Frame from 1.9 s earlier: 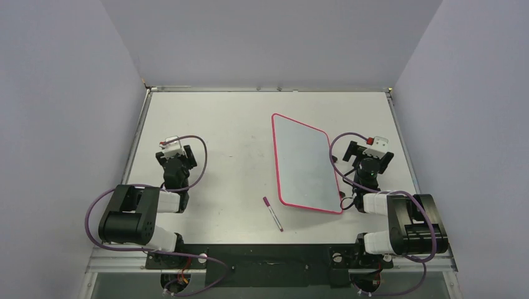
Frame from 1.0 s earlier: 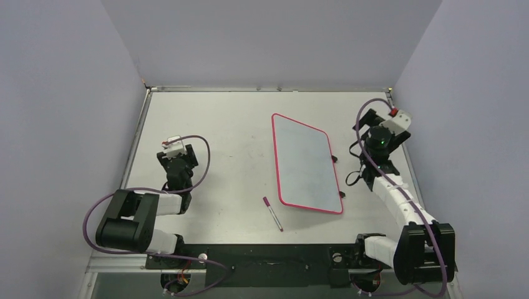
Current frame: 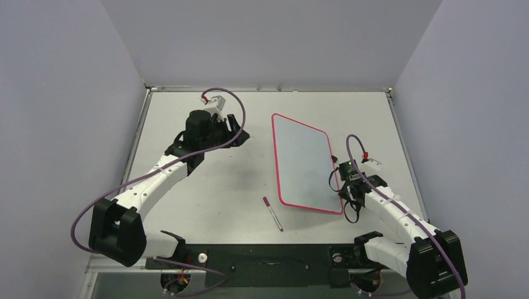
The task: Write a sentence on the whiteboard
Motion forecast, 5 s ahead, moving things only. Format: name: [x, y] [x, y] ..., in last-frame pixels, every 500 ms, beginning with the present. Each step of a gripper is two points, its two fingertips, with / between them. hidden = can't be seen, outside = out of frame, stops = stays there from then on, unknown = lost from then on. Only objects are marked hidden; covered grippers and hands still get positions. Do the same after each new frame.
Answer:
red-framed whiteboard: [305, 165] [302, 162] [293, 151] [284, 139] [278, 131] stops
white marker pen: [273, 214] [273, 214] [273, 214] [273, 214] [273, 214] hidden hidden [264, 204] [265, 198] [262, 196] [260, 189]
magenta marker cap: [266, 201] [266, 201] [266, 201] [266, 201] [266, 201] hidden hidden [255, 188] [256, 182] [250, 181] [246, 173]
robot's left gripper: [236, 135]/[248, 135] [242, 139]/[254, 138] [233, 137]/[245, 137] [208, 133]/[224, 131] [200, 138]/[217, 136] [200, 160]/[217, 159] [205, 168]/[221, 168] [215, 171]/[230, 174] [243, 161]/[249, 173] [253, 158]/[254, 171] [254, 162]/[253, 175]
robot's right gripper: [347, 195]/[353, 199] [340, 200]/[347, 203] [319, 191]/[325, 193] [291, 184]/[297, 186] [275, 186]/[281, 186] [267, 206]/[279, 202] [269, 217]/[272, 216] [265, 214]/[266, 213] [265, 198]/[266, 197] [259, 194]/[260, 192] [260, 188]/[261, 186]

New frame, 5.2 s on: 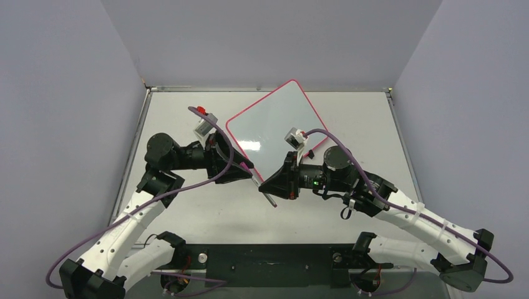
white marker pen: [259, 185] [256, 177] [259, 151] [262, 124] [262, 113] [264, 110] [267, 111] [271, 111] [271, 111] [271, 112] [277, 114]
magenta marker cap: [245, 168] hidden hidden hidden [241, 110] [242, 108] [245, 110] [249, 111] [250, 110] [249, 111] [248, 115]
robot's left gripper: [253, 165]/[252, 173] [253, 166]/[252, 168] [249, 144]/[250, 146] [243, 112]/[243, 113] [241, 103]/[240, 104] [242, 101]/[241, 102] [245, 103]/[243, 103] [250, 105]/[249, 106] [251, 104]/[250, 104] [251, 104]/[250, 104] [249, 117]/[248, 118]
robot's right gripper: [259, 188]/[260, 186] [257, 186]/[264, 176] [271, 157]/[290, 147] [281, 137]/[297, 132] [269, 127]/[287, 120] [263, 114]/[276, 107] [256, 109]/[261, 105] [257, 107]/[260, 105] [255, 108]/[257, 106] [256, 107]/[257, 106] [257, 118]/[258, 117]

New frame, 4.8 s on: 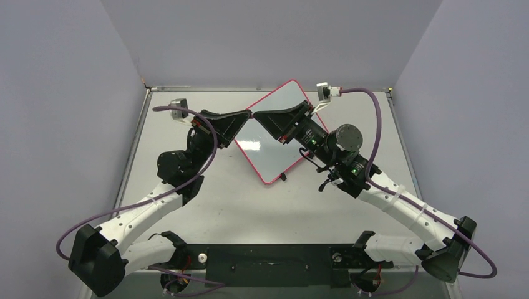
white marker pen: [270, 116] [286, 112] [306, 115] [319, 123] [326, 129] [330, 131] [333, 133] [326, 132] [312, 127] [288, 125] [265, 127]
magenta marker cap: [248, 115] hidden hidden hidden [201, 191] stops
robot's left gripper: [249, 110]/[248, 111] [234, 116]/[234, 118] [212, 143]/[215, 141] [197, 188]/[201, 185] [194, 190]/[205, 183] [200, 133]/[216, 129] [231, 102]/[243, 100] [247, 110]/[254, 107] [256, 112]/[259, 111] [260, 110]/[261, 109] [261, 110]/[262, 109]
robot's right gripper: [256, 112]/[257, 111] [280, 103]/[281, 103] [300, 108]/[301, 109] [310, 118]/[312, 119] [318, 123]/[320, 124] [321, 125]/[324, 126] [324, 130]/[326, 130] [319, 130]/[321, 130] [305, 123]/[307, 123] [278, 122]/[280, 122] [252, 127]/[253, 127]

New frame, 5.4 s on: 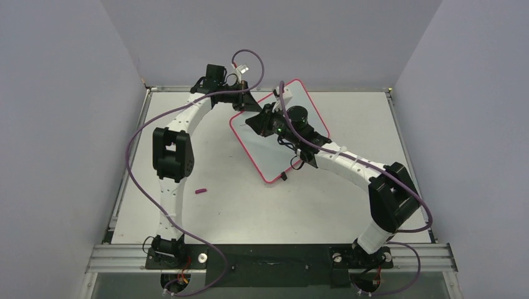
robot's right gripper: [247, 120]/[249, 120] [249, 122]/[251, 121] [246, 121]/[248, 120] [244, 121]/[246, 120] [244, 123]/[246, 122] [246, 125]/[248, 124] [248, 119]/[250, 119] [248, 119]/[250, 119] [253, 129]/[255, 128] [251, 135]/[253, 134] [247, 124]/[250, 123]

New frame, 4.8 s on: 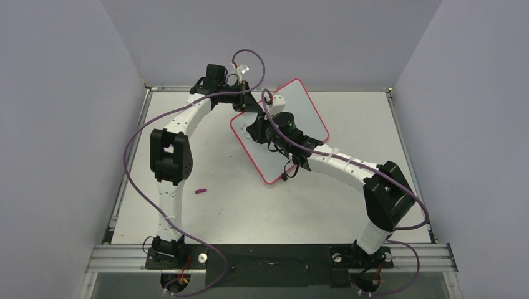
white marker pen: [255, 130] [267, 119] [266, 118] [263, 116] [261, 116] [260, 117] [263, 123] [265, 124] [267, 116] [264, 113] [262, 116]
robot's right gripper: [248, 129]/[250, 128] [259, 118]/[261, 118] [259, 117]/[261, 117] [254, 116]/[257, 115] [252, 115]/[255, 115] [252, 117]/[254, 116] [255, 124]/[257, 123] [258, 123]/[260, 123] [258, 113]/[260, 113] [253, 113]/[255, 113] [252, 117]/[254, 117]

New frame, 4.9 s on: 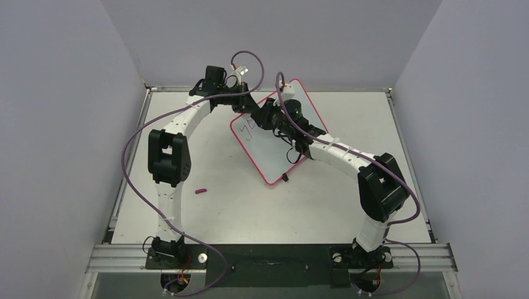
white marker pen: [260, 116] [273, 116] [274, 117] [273, 114] [271, 112] [272, 115] [276, 122] [279, 121] [279, 113] [278, 109] [280, 116]
robot's right gripper: [252, 116]/[254, 116] [266, 114]/[268, 114] [269, 116]/[271, 116] [265, 113]/[267, 113] [263, 112]/[265, 112] [264, 115]/[266, 115] [268, 122]/[270, 122] [272, 121]/[274, 121] [271, 113]/[273, 113] [270, 108]/[272, 108] [272, 115]/[274, 115]

